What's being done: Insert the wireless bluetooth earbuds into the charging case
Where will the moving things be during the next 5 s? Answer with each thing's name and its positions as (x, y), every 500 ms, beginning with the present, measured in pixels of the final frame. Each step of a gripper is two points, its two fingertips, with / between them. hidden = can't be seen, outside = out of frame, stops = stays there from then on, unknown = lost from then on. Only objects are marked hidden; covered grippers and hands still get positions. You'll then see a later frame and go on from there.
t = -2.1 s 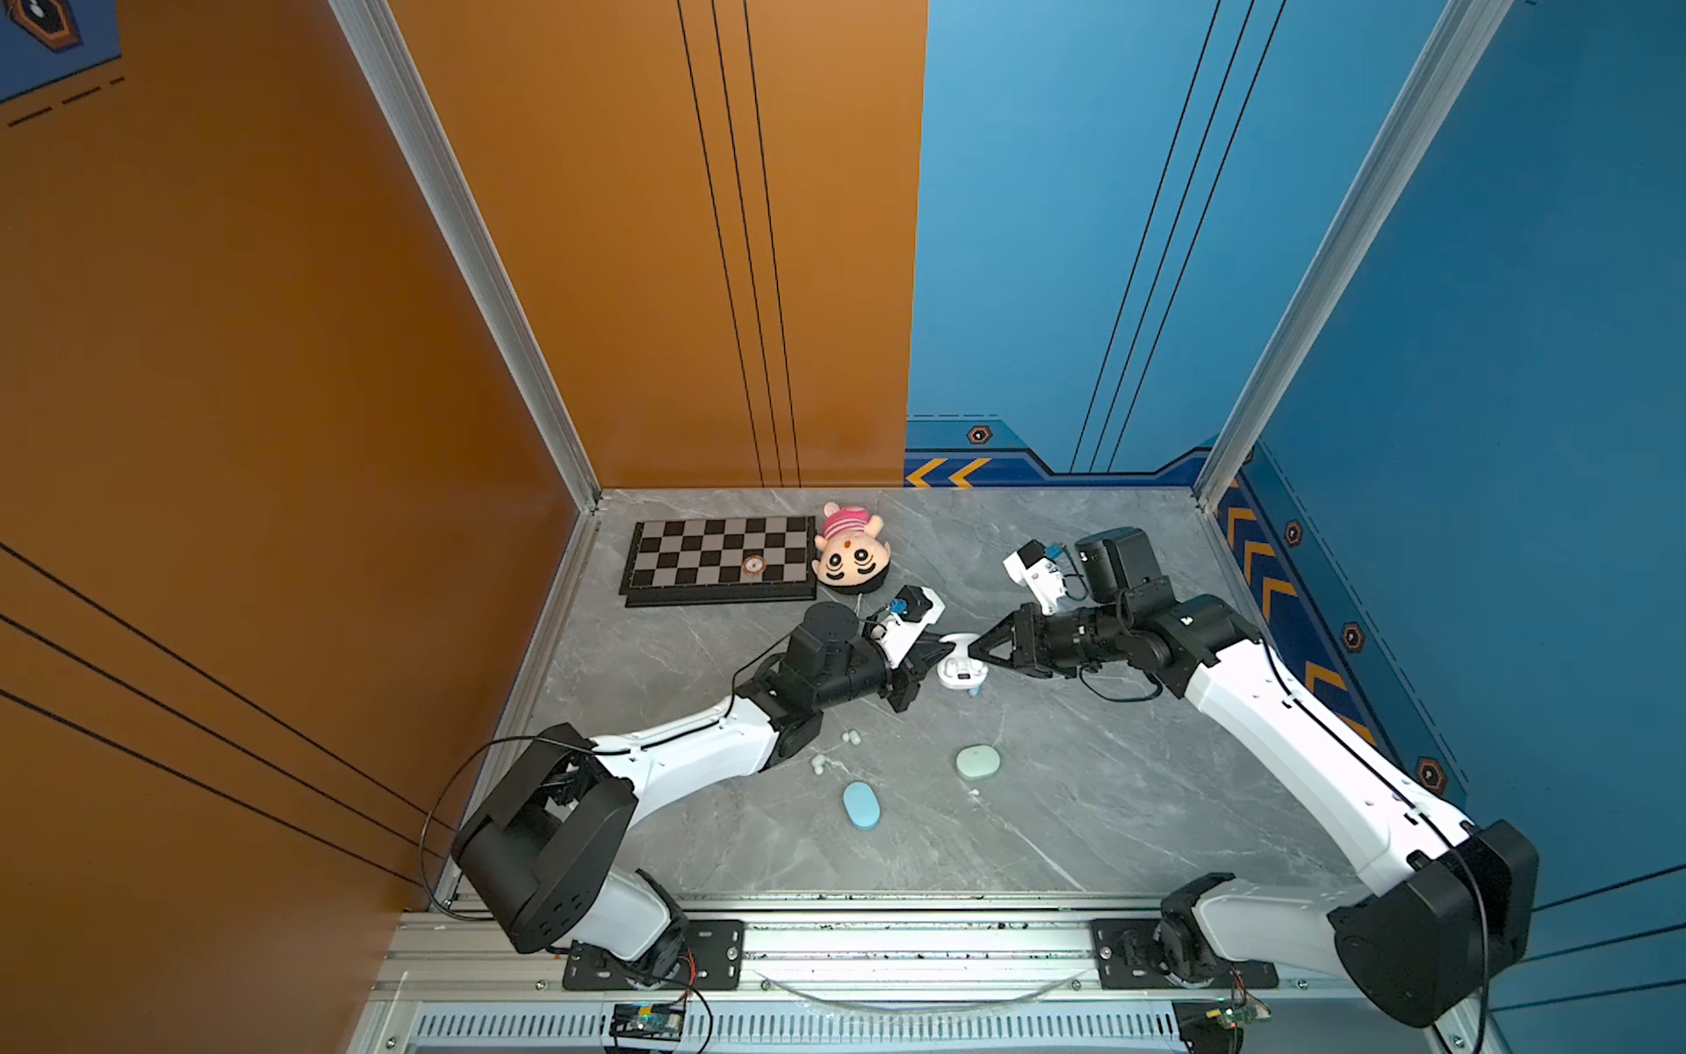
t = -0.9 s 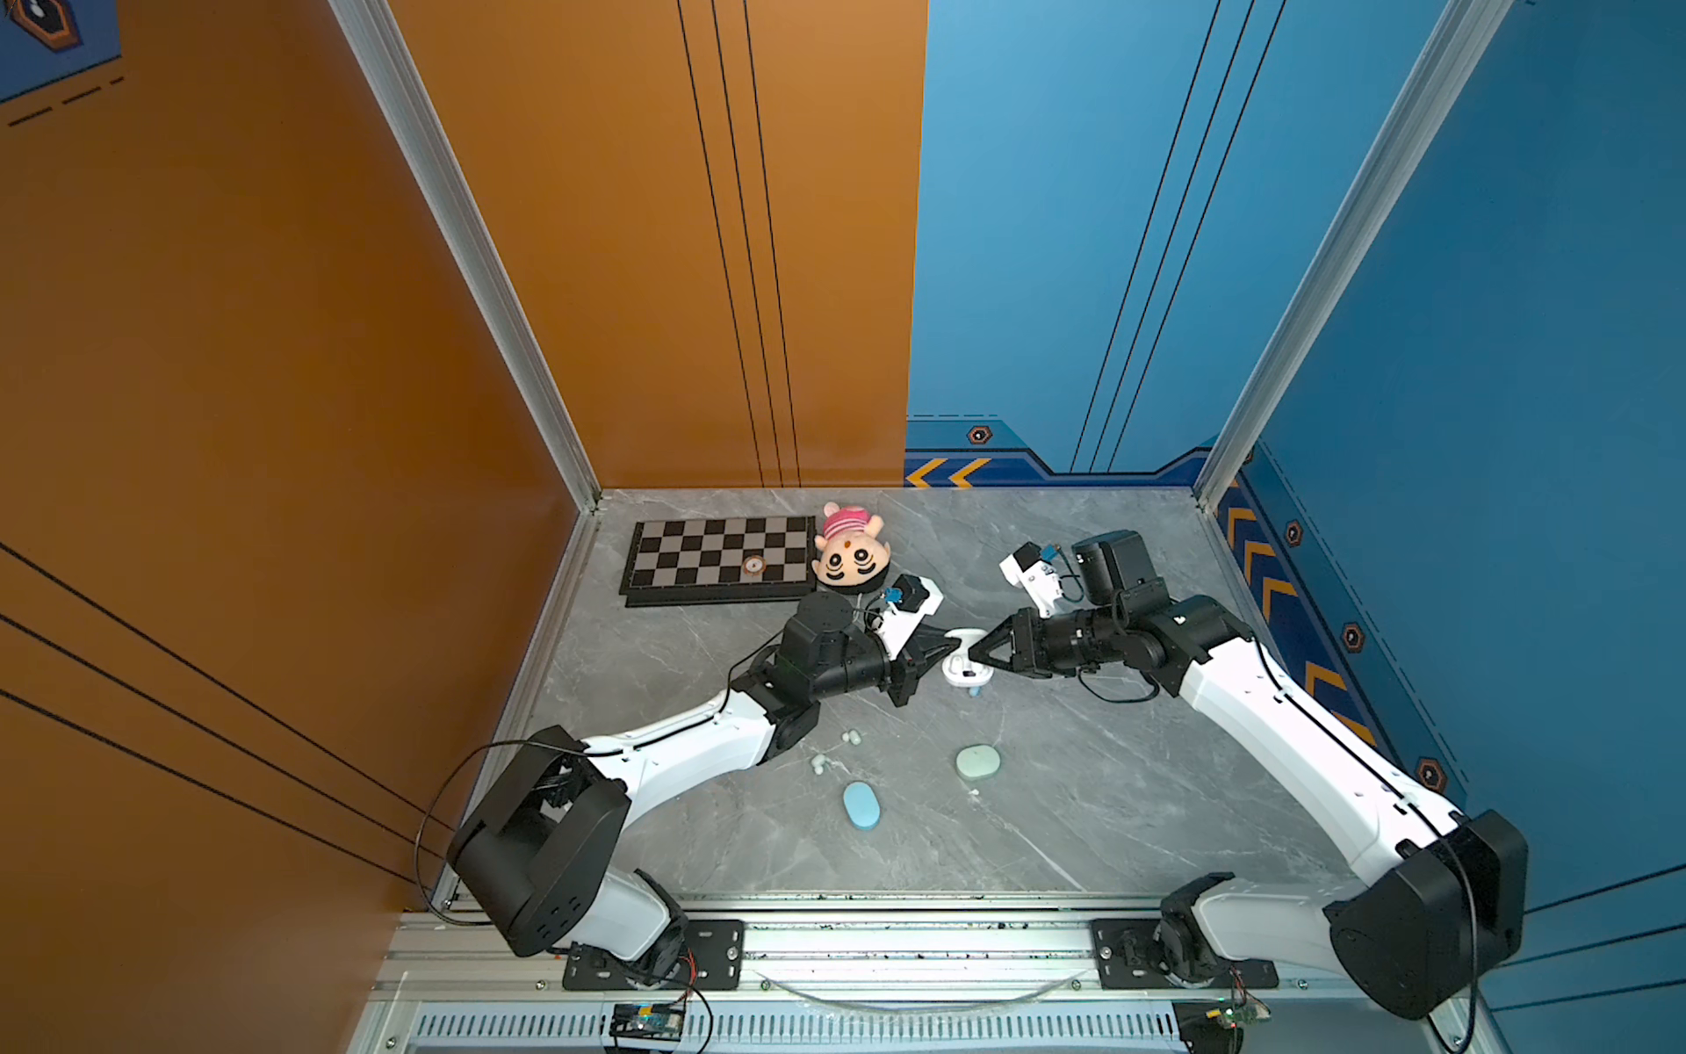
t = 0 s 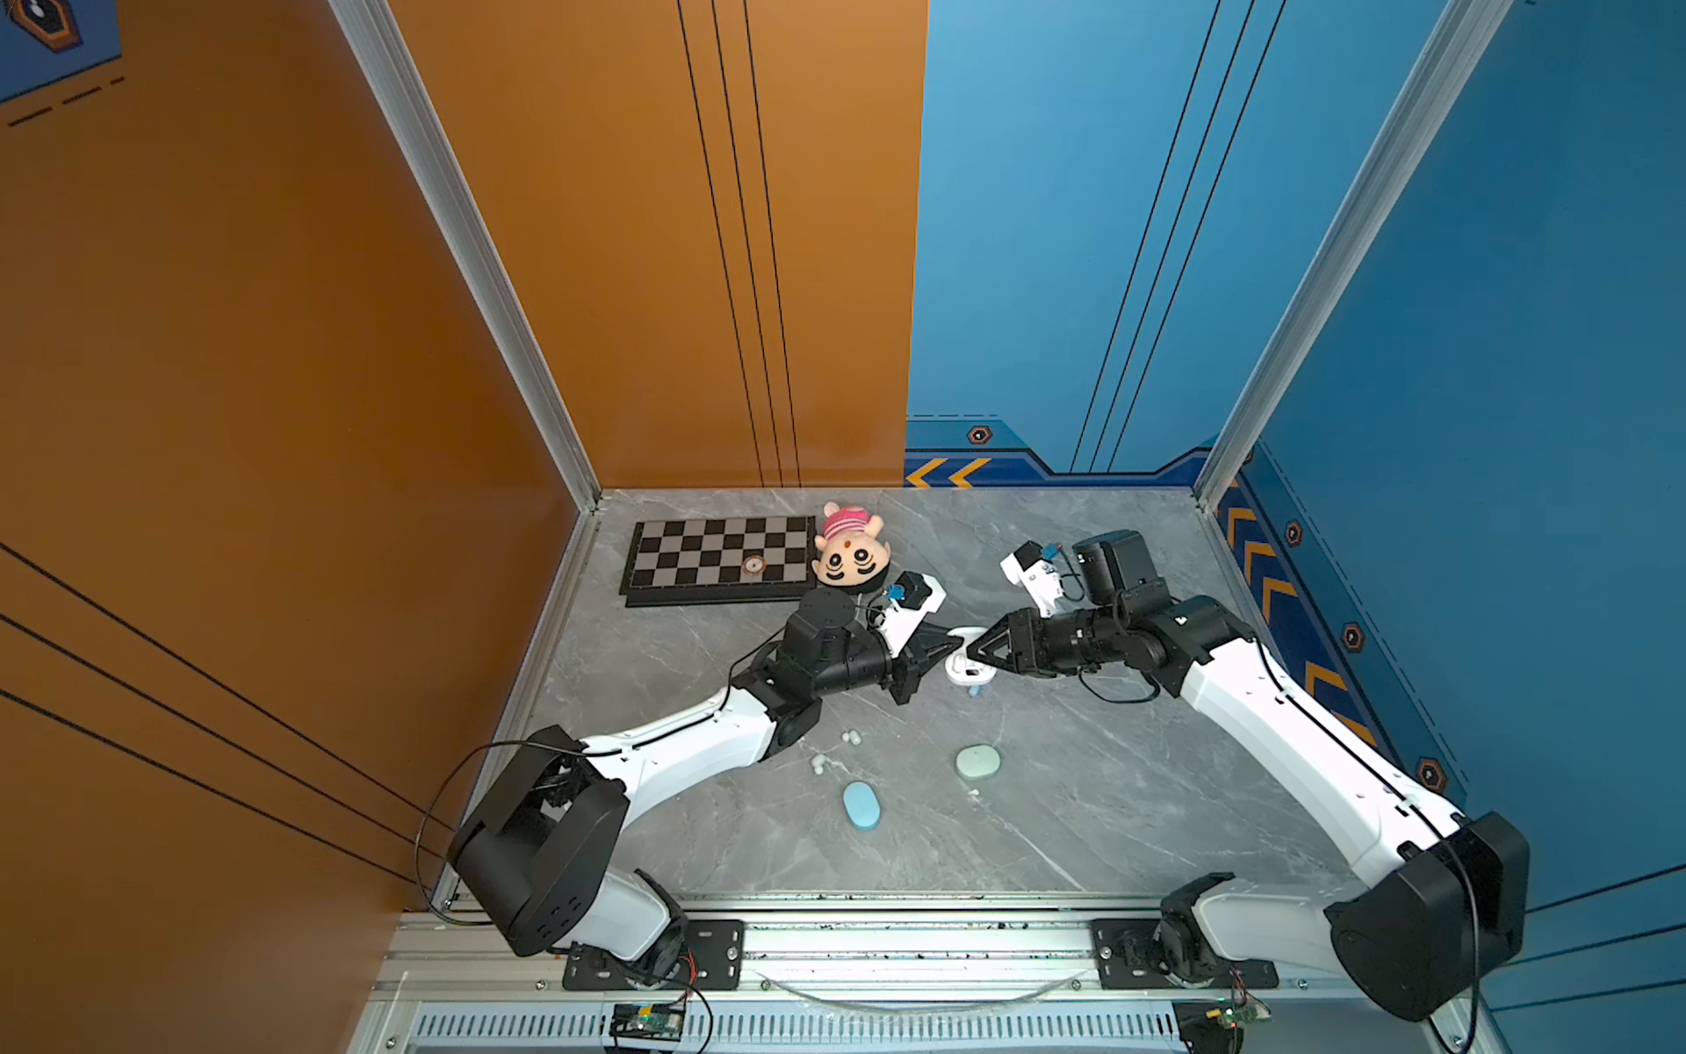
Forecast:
white charging case: (969, 659) (972, 653) (980, 659) (1062, 693) (1075, 691) (1076, 698) (1077, 706) stops
robot's left gripper: (957, 634)/(961, 639) (961, 631)/(964, 636) (970, 636)/(973, 641) (1055, 668)/(1058, 674) (1067, 671)/(1070, 676) (1070, 673)/(1073, 678) (1070, 682)/(1078, 694) (1031, 663)/(1068, 712) (896, 606)/(948, 631) (858, 632)/(911, 646) (822, 630)/(878, 637)
robot's right gripper: (969, 652)/(982, 655) (981, 636)/(1001, 640) (1045, 596)/(1069, 610) (1120, 666)/(1136, 697) (1135, 699)/(1148, 733) (1132, 693)/(1145, 728) (1129, 694)/(1144, 731) (1121, 664)/(1145, 718) (1081, 663)/(1119, 708) (1071, 685)/(1113, 722) (1067, 694)/(1111, 725)

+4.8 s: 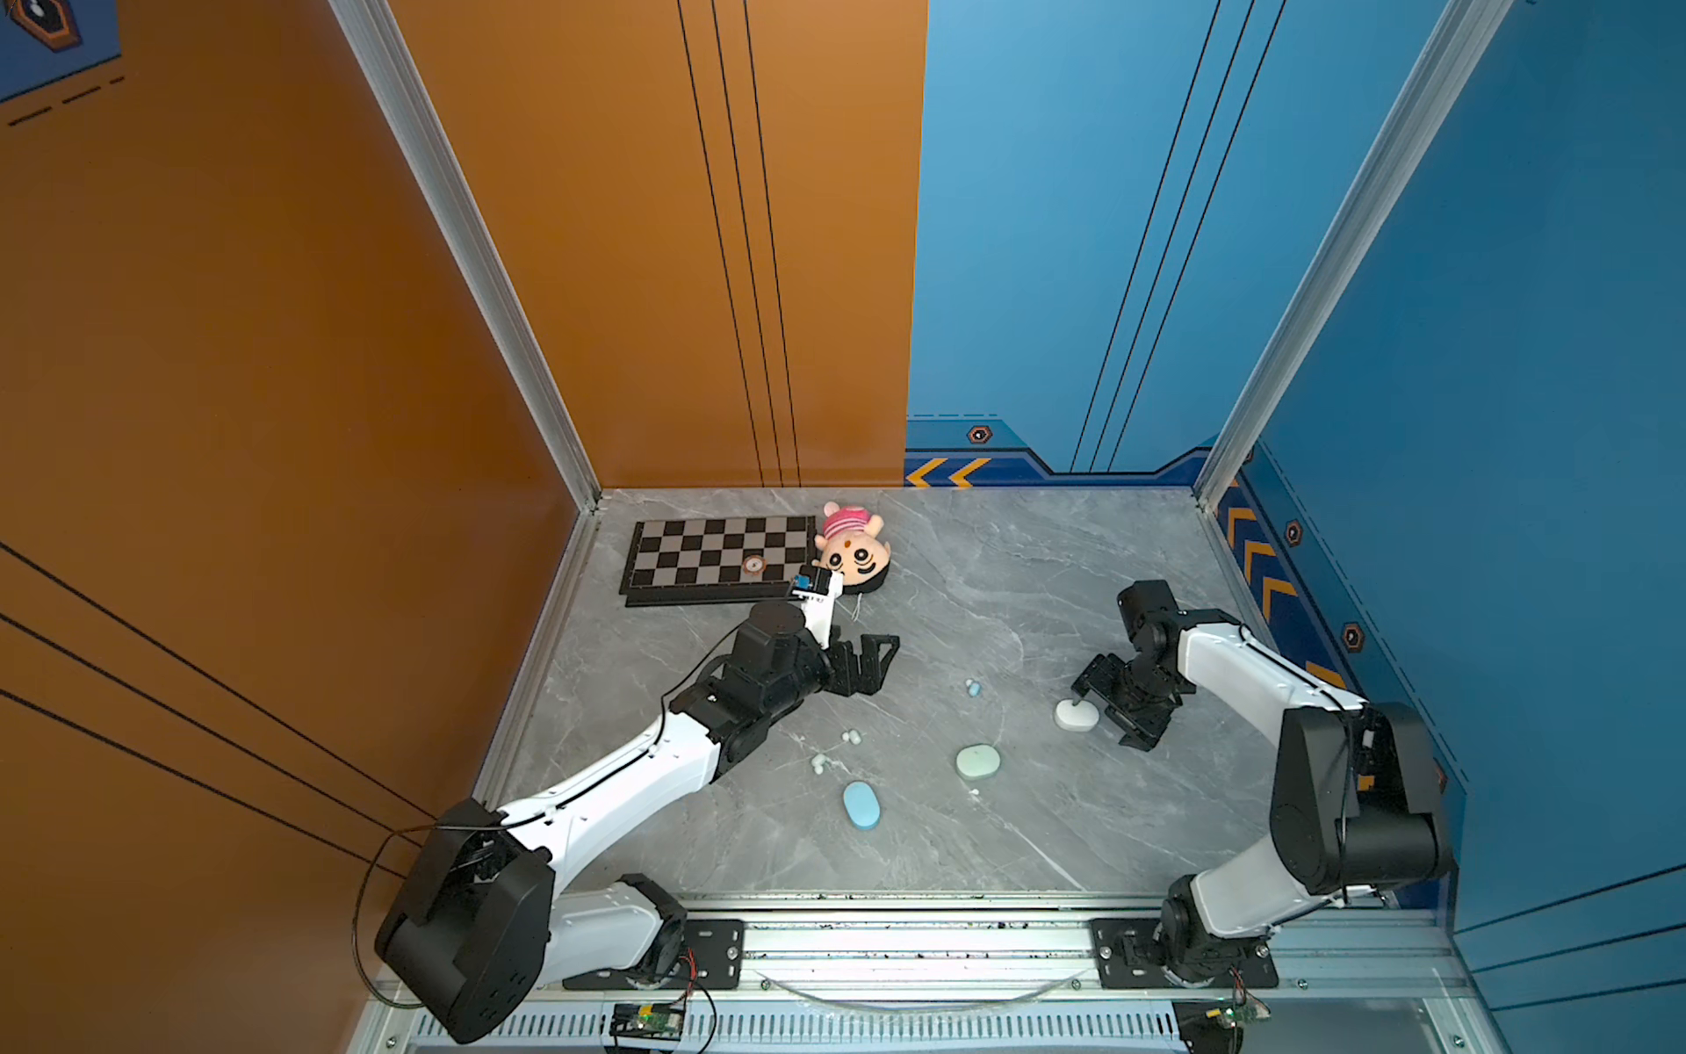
blue charging case: (861, 804) (861, 804) (861, 804) (861, 804) (861, 804) hidden hidden hidden (959, 711) stops
robot's left gripper: (840, 630)/(896, 641) (780, 630)/(839, 636) (711, 675)/(777, 680) (693, 693)/(761, 696) (691, 700)/(758, 703) (693, 702)/(760, 705) (696, 703)/(762, 708) (739, 669)/(797, 687) (864, 676)/(903, 696) (902, 690)/(940, 704) (925, 694)/(944, 701)
robot's right gripper: (1076, 704)/(1120, 740) (959, 707)/(1004, 710) (862, 799)/(905, 777) (834, 805)/(875, 781) (850, 821)/(888, 793) (854, 823)/(881, 800) (860, 817)/(881, 798) (939, 756)/(953, 733) (969, 748)/(975, 718) (941, 732)/(948, 701) (935, 722)/(944, 692)

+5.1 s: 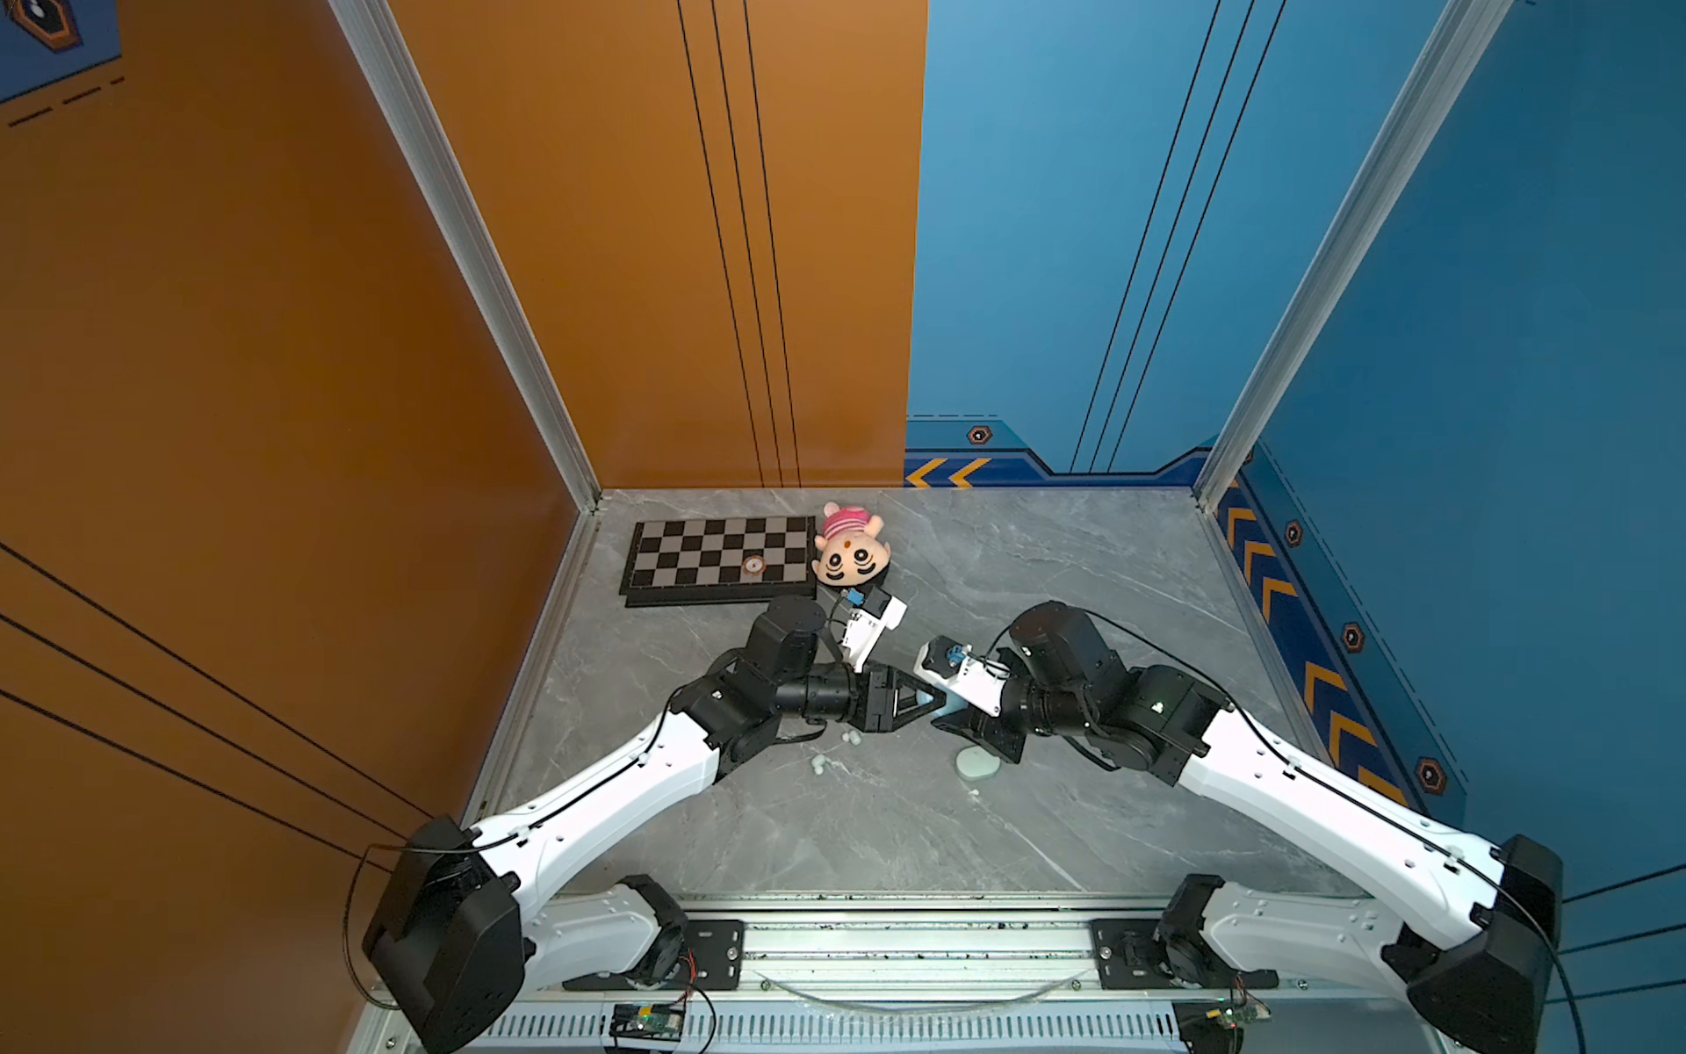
blue charging case: (951, 704) (954, 698) (916, 663) (914, 675) (914, 675) (914, 675) (918, 672) (928, 695) (930, 716) stops
robot's left gripper: (928, 693)/(944, 699) (933, 689)/(945, 691) (901, 658)/(910, 654) (903, 678)/(912, 671) (903, 679)/(912, 673) (903, 680)/(912, 673) (873, 656)/(893, 653) (883, 686)/(898, 733) (929, 702)/(932, 755) (933, 714)/(934, 751) (934, 719)/(934, 750)
robot's right gripper: (935, 720)/(944, 690) (938, 717)/(951, 683) (944, 709)/(968, 660) (921, 692)/(941, 656) (909, 695)/(922, 668) (909, 691)/(920, 669) (915, 687)/(925, 666) (932, 706)/(937, 683) (938, 734)/(938, 709) stops

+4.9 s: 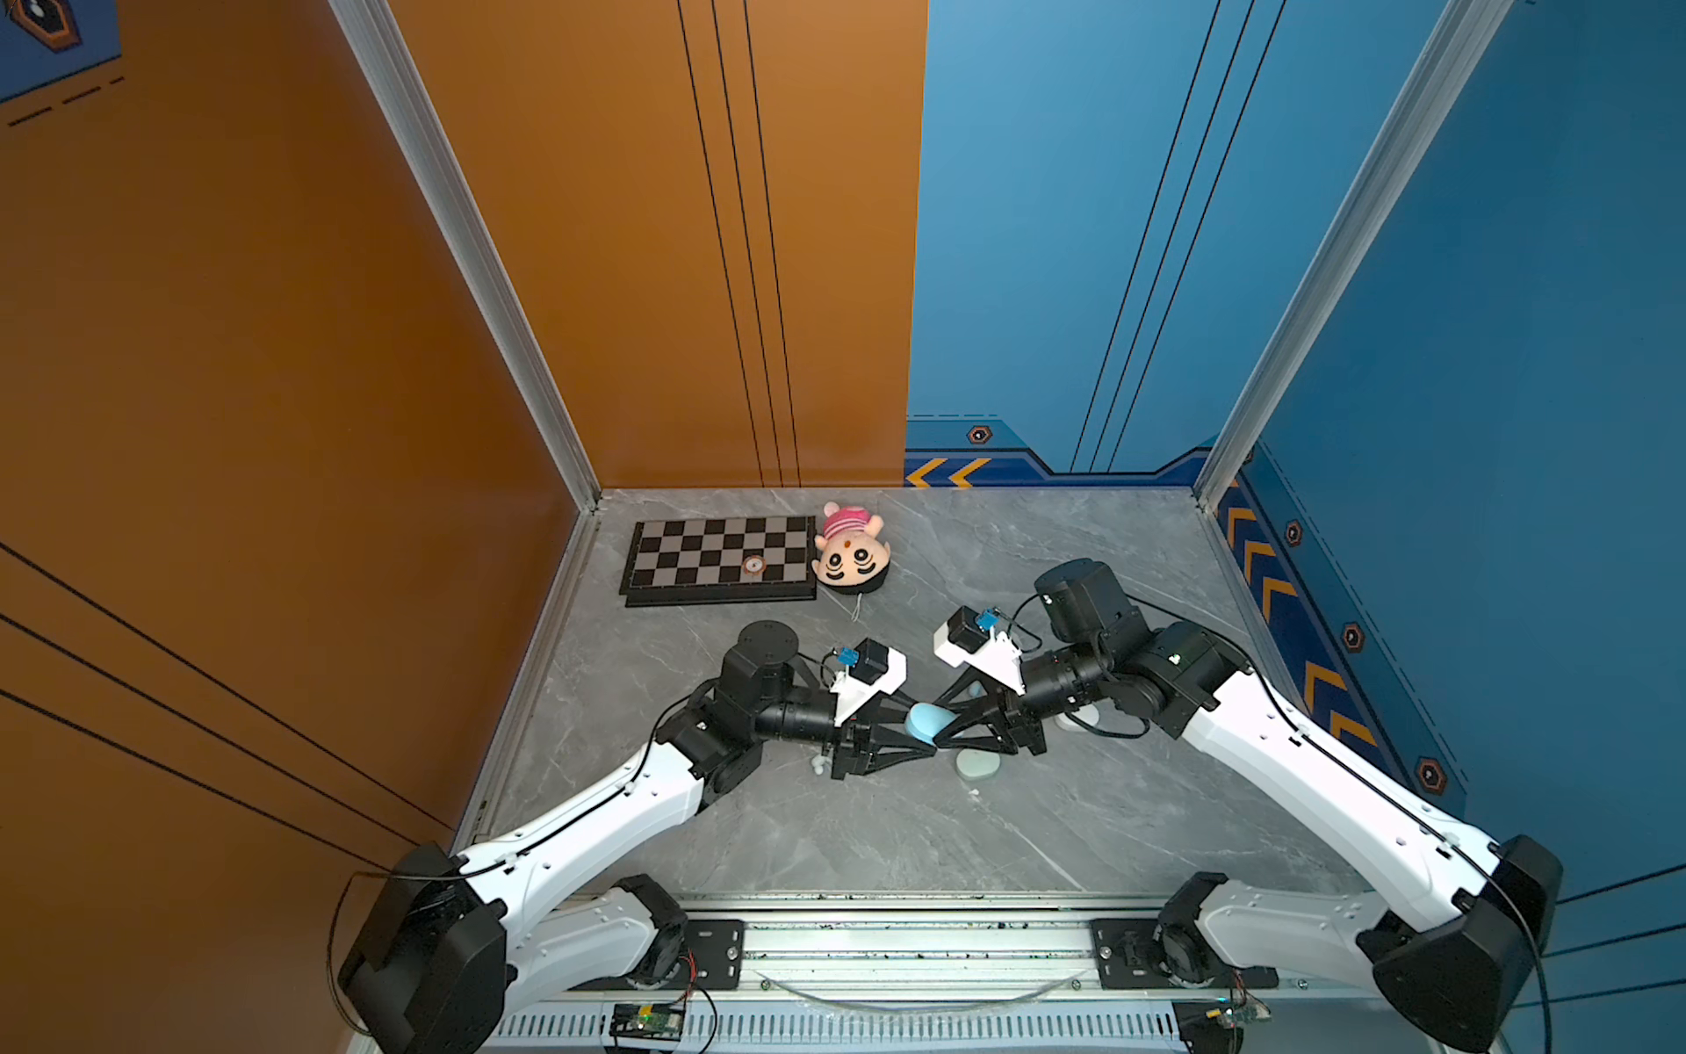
blue charging case: (927, 722) (930, 722) (930, 716) (932, 713) (934, 708) (939, 701) (945, 692) (943, 694) (940, 698) (924, 694) (851, 661)
robot's left gripper: (933, 718)/(934, 750) (934, 717)/(935, 749) (934, 715)/(936, 746) (934, 713)/(936, 744) (934, 713)/(937, 744) (937, 705)/(940, 735) (927, 686)/(936, 740) (915, 651)/(929, 698) (939, 676)/(942, 684) (923, 667)/(925, 674) (836, 641)/(840, 644)
robot's right gripper: (936, 739)/(935, 713) (935, 744)/(937, 701) (939, 737)/(944, 692) (941, 697)/(952, 655) (944, 699)/(953, 666) (951, 687)/(953, 680) (958, 678)/(959, 673) (952, 685)/(954, 681) (951, 687)/(952, 682) (953, 686)/(970, 650) (946, 628)/(973, 620)

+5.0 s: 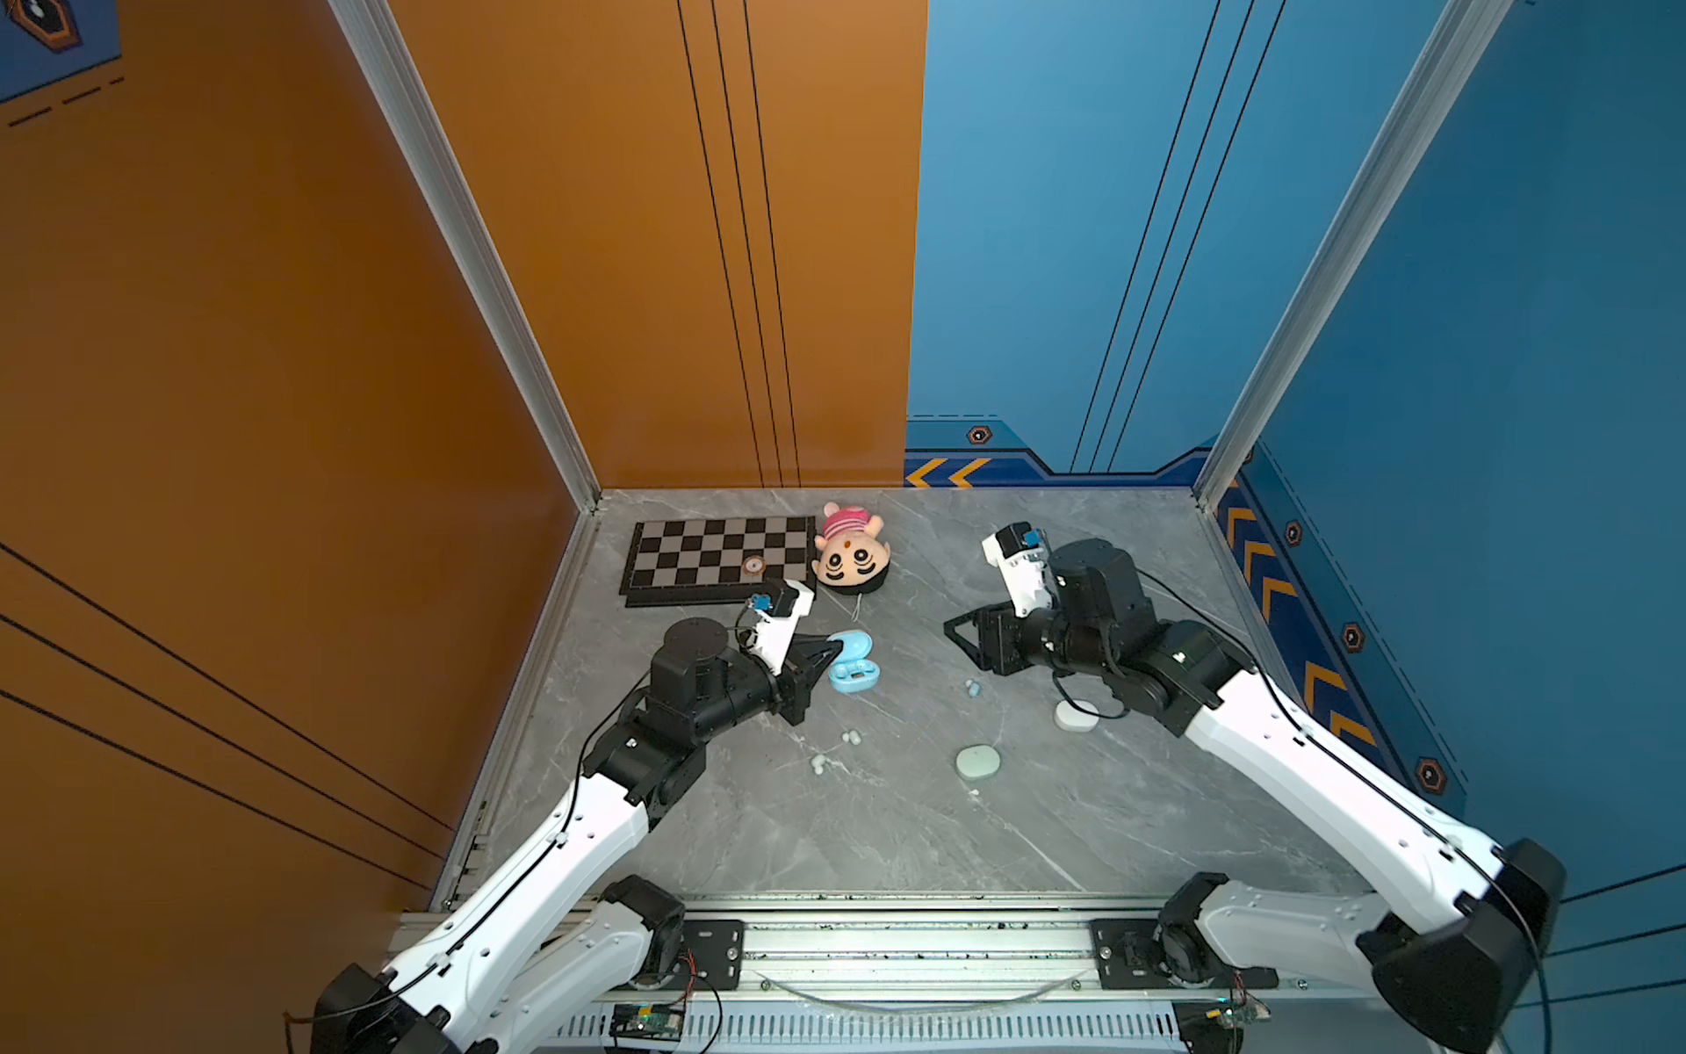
blue charging case: (851, 661) (828, 663) (804, 665) (790, 667) (788, 669) (806, 686) (851, 690) (882, 664) stops
robot's left gripper: (836, 641)/(840, 644) (783, 650)/(788, 652) (774, 654)/(779, 656) (767, 651)/(772, 653) (765, 652)/(770, 653) (786, 667)/(791, 670) (846, 673)/(850, 677) (872, 644)/(876, 649) stops
robot's right gripper: (946, 628)/(972, 620) (863, 674)/(886, 673) (849, 687)/(868, 688) (848, 677)/(864, 679) (849, 675)/(857, 676) (872, 661)/(879, 662) (921, 652)/(927, 652) (915, 665)/(922, 664) (916, 662)/(923, 661) (910, 664)/(920, 661) (902, 664)/(921, 658)

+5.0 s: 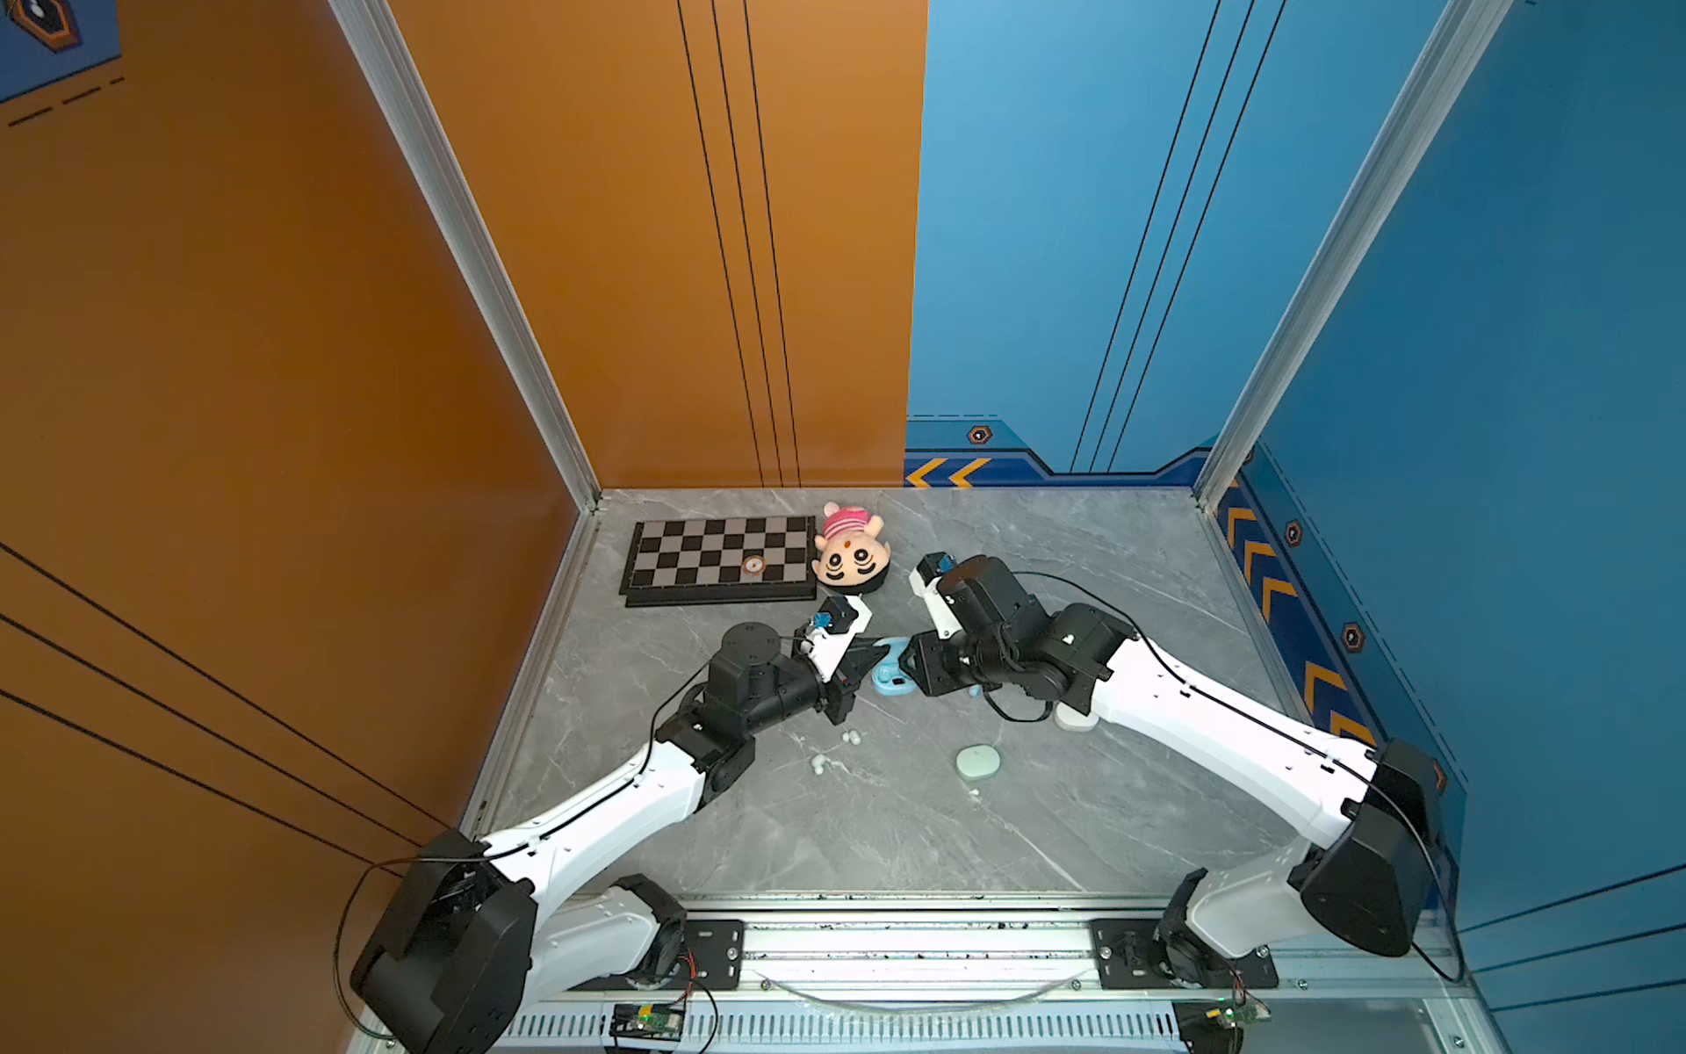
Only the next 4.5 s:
robot's right gripper: (901, 663)/(921, 658) (892, 667)/(913, 663) (893, 666)/(913, 662) (898, 663)/(917, 659) (902, 661)/(916, 659) (903, 662)/(913, 660) (899, 666)/(912, 661) (914, 636)/(939, 631) (929, 620)/(954, 622) (978, 674)/(1004, 680)

